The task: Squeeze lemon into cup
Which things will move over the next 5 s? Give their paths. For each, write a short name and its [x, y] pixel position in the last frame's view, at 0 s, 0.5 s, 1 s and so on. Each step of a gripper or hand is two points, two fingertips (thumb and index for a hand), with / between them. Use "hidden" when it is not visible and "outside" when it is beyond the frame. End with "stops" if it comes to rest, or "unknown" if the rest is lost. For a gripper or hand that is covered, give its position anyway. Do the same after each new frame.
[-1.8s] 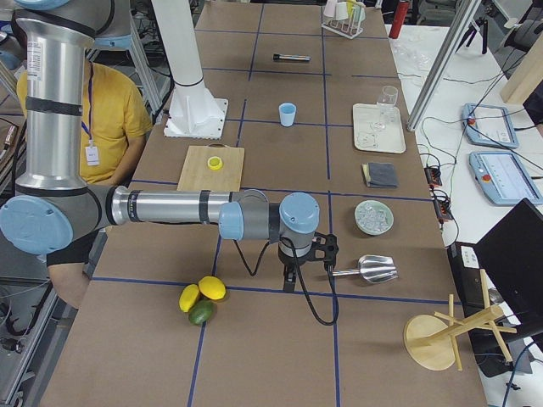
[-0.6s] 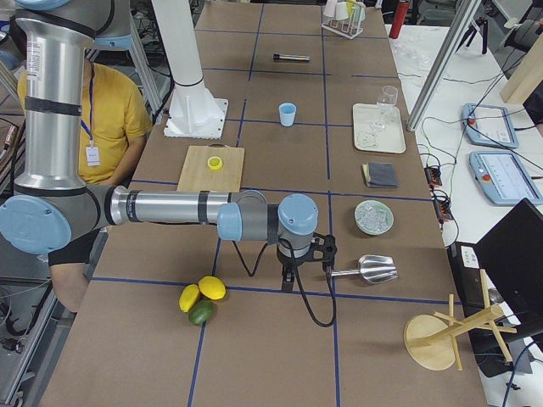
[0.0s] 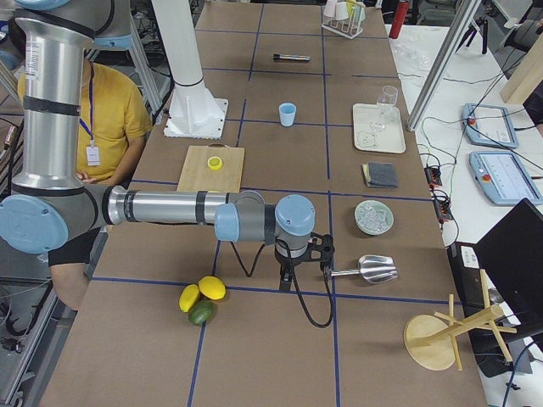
hand on the left: [87, 174]/[93, 180] [82, 164]/[85, 172] [77, 155]/[77, 164] outside outside outside [92, 162]/[94, 168] [93, 158]/[96, 164] [96, 160]/[98, 166] [95, 174]/[96, 182] [84, 182]/[87, 192]
hand on the right: outside outside outside outside outside outside [90, 170]/[84, 176] [93, 166]/[87, 172] [93, 172]/[87, 179] [87, 192]/[81, 199] outside
robot's right gripper: [289, 255]/[285, 285] [288, 250]/[285, 280] [285, 239]/[282, 269] [273, 202]/[271, 228] [259, 166]/[258, 189] [240, 142]/[239, 161] [225, 138]/[224, 155] [223, 145]/[219, 162] [218, 150]/[214, 165] [217, 155]/[213, 170] [216, 158]/[213, 172]

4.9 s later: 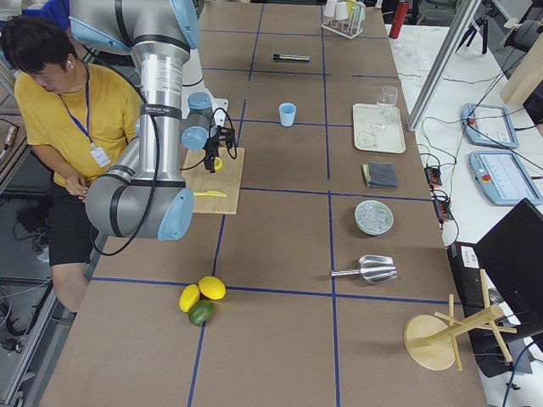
yellow lemon slice: [216, 162] [216, 162] [216, 162] [216, 162] [217, 161] [217, 159] [217, 157] [223, 151] [239, 136] [260, 118] [280, 99]
hand on the left: [84, 181]/[87, 191] [82, 191]/[84, 200] [82, 197]/[83, 205] [83, 194]/[84, 200] [83, 192]/[84, 198] [83, 191]/[84, 197] [83, 188]/[84, 195] [70, 121]/[72, 125] [71, 118]/[72, 122] [79, 153]/[80, 159] [87, 188]/[88, 195]
robot's right gripper: [216, 158]/[213, 172] [216, 159]/[213, 172] [216, 159]/[213, 171] [216, 158]/[213, 169] [216, 155]/[214, 163] [216, 156]/[214, 162] [216, 153]/[214, 161] [221, 146]/[219, 154] [233, 137]/[230, 145] [254, 111]/[252, 119] [279, 95]/[277, 103]

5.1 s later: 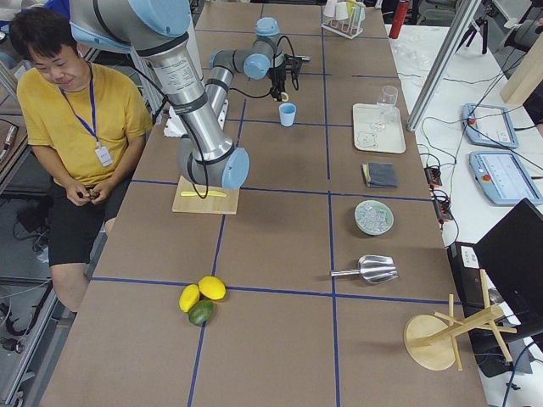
yellow lemon slice: [283, 97] [284, 101] [286, 106] [287, 109] hidden hidden hidden hidden hidden hidden hidden
robot's left gripper: outside outside outside outside outside [301, 21]/[296, 26] [303, 45]/[300, 52] [302, 55]/[298, 63] [300, 58]/[299, 62] [303, 54]/[302, 57] [308, 47]/[307, 49]
robot's right gripper: [282, 93]/[280, 101] [291, 95]/[288, 103] [288, 101]/[285, 109] [286, 99]/[282, 111] [286, 105]/[282, 120] [292, 136]/[293, 155] [293, 167]/[297, 187] stops

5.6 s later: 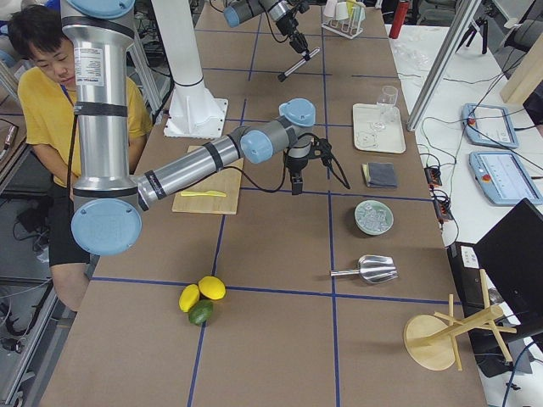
steel muddler with black tip: [300, 64] [310, 61] [306, 71] [300, 83] [294, 95] [293, 94] [291, 92] [295, 88] [304, 80] [310, 71] [308, 58]
robot's left gripper: [312, 59]/[310, 60] [321, 49]/[319, 51] [312, 60]/[310, 62] [306, 73]/[304, 76] [303, 83]/[301, 86] [302, 91]/[300, 94] [302, 87]/[299, 91] [300, 71]/[297, 74] [309, 63]/[306, 67] [323, 69]/[320, 72] [323, 58]/[321, 61]

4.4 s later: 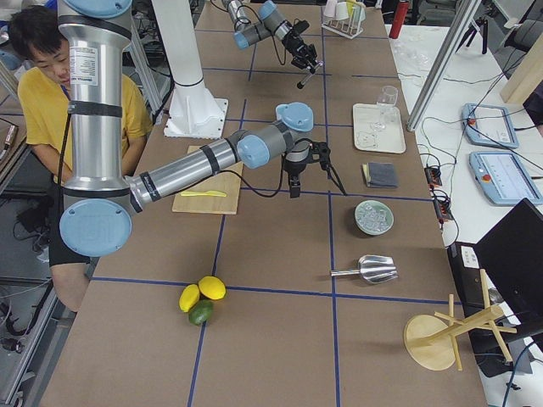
steel muddler with black tip: [311, 75] [308, 62] [306, 49] [302, 49] [298, 50] [295, 53] [292, 57] [290, 59] stops
robot's left gripper: [319, 69]/[316, 73] [326, 60]/[323, 63] [316, 50]/[314, 53] [309, 48]/[309, 51] [308, 49]/[308, 52] [303, 55]/[303, 58] [300, 59]/[300, 62] [298, 61]/[298, 64] [298, 61]/[297, 64] [298, 53]/[297, 62] [310, 19]/[308, 28]
robot's right gripper: [290, 174]/[293, 196] [290, 175]/[293, 197] [290, 174]/[293, 196] [289, 172]/[291, 194] [288, 171]/[291, 193] [288, 170]/[291, 192] [288, 170]/[291, 192] [288, 169]/[291, 191] [288, 168]/[291, 191] [288, 169]/[291, 191] [297, 184]/[298, 207]

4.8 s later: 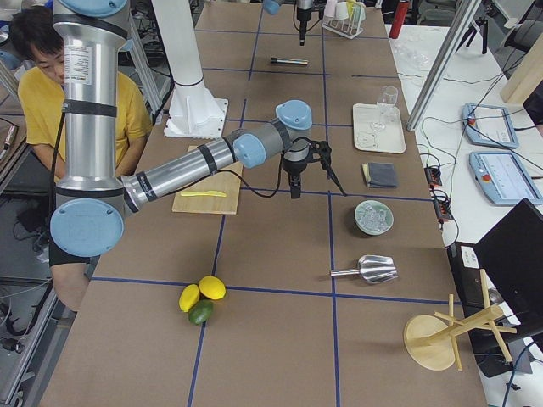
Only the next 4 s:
robot's left gripper: [302, 38]/[301, 47] [313, 1]/[309, 10] outside outside outside outside outside stops
robot's right gripper: [292, 174]/[294, 196] [302, 203]/[304, 227] [300, 238]/[303, 265] [295, 245]/[296, 274] stops

